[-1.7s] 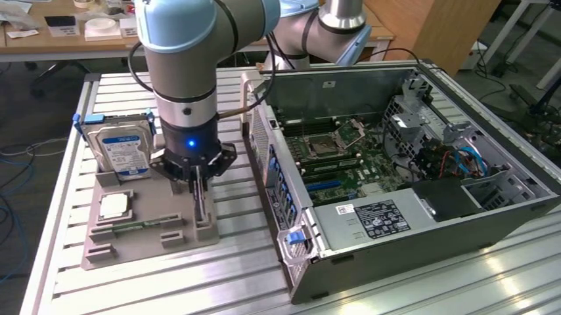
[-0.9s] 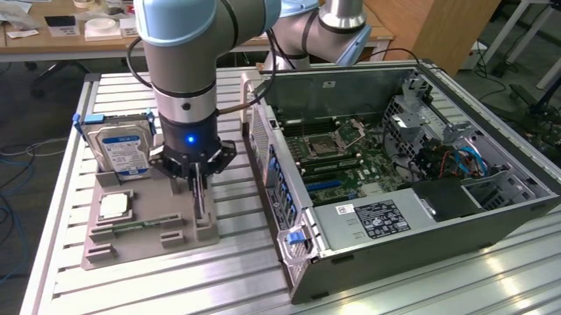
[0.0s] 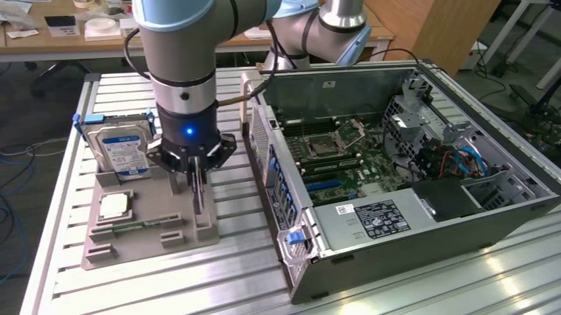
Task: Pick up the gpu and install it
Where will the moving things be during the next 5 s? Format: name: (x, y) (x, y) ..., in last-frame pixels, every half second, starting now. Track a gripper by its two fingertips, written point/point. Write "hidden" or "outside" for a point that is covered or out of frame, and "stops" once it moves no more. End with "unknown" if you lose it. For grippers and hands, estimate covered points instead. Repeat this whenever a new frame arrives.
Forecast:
green graphics card with black fan: (197, 179) (196, 176) (195, 172) (195, 169) (193, 165) (193, 160) (192, 155) (192, 149) (191, 142) (190, 135) (189, 127)
gripper: (202, 181)/(191, 182) (201, 178)/(190, 179) (201, 175)/(190, 176) (201, 171)/(189, 173) (200, 168)/(188, 169) (199, 163)/(188, 164) (199, 159)/(187, 160) (198, 153)/(186, 154) (197, 147)/(185, 148) (196, 140)/(183, 141) (195, 133)/(182, 134)

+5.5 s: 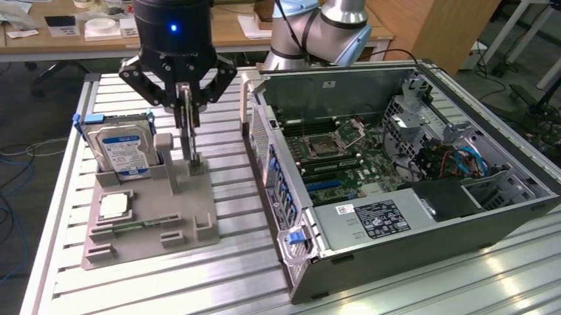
green graphics card with black fan: (188, 120) (186, 112) (184, 103) (183, 93) (183, 92) (185, 93) (192, 94) (201, 94) (210, 95) (218, 95) (231, 95)
gripper: (194, 125)/(181, 126) (193, 117)/(179, 118) (192, 109)/(178, 110) (191, 99)/(176, 100) (191, 99)/(176, 100) (193, 102)/(178, 102) (196, 104)/(181, 105) (205, 104)/(191, 105) (216, 104)/(202, 104) (224, 103)/(211, 104) (236, 103)/(222, 104)

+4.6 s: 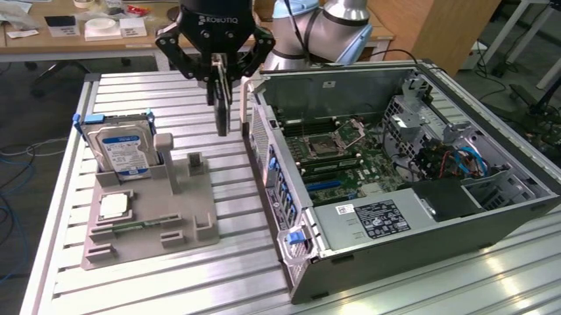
green graphics card with black fan: (220, 95) (233, 95) (246, 94) (256, 93) (266, 93) (274, 92) (282, 92) (290, 92) (297, 91) (304, 91) (312, 90)
gripper: (226, 103)/(213, 104) (238, 103)/(225, 104) (249, 102)/(236, 103) (258, 102)/(245, 103) (267, 102)/(254, 102) (275, 101)/(263, 102) (283, 101)/(270, 101) (289, 100)/(277, 101) (297, 100)/(285, 101) (304, 100)/(292, 100) (312, 99)/(300, 100)

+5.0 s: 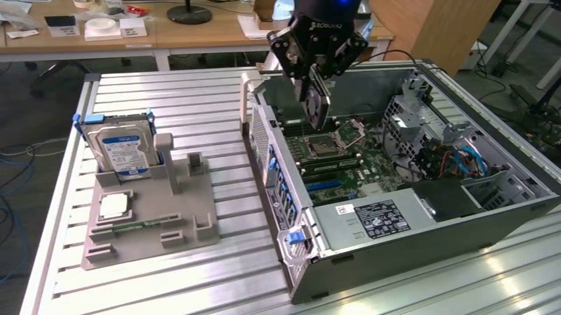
green graphics card with black fan: (312, 90) (321, 90) (331, 89) (340, 87) (347, 86) (346, 87) stops
gripper: (312, 99)/(300, 100) (322, 98)/(311, 99) (329, 98)/(318, 98) (337, 97)/(327, 98) (345, 96)/(334, 97) (352, 96)/(342, 97) (340, 100)/(329, 101) stops

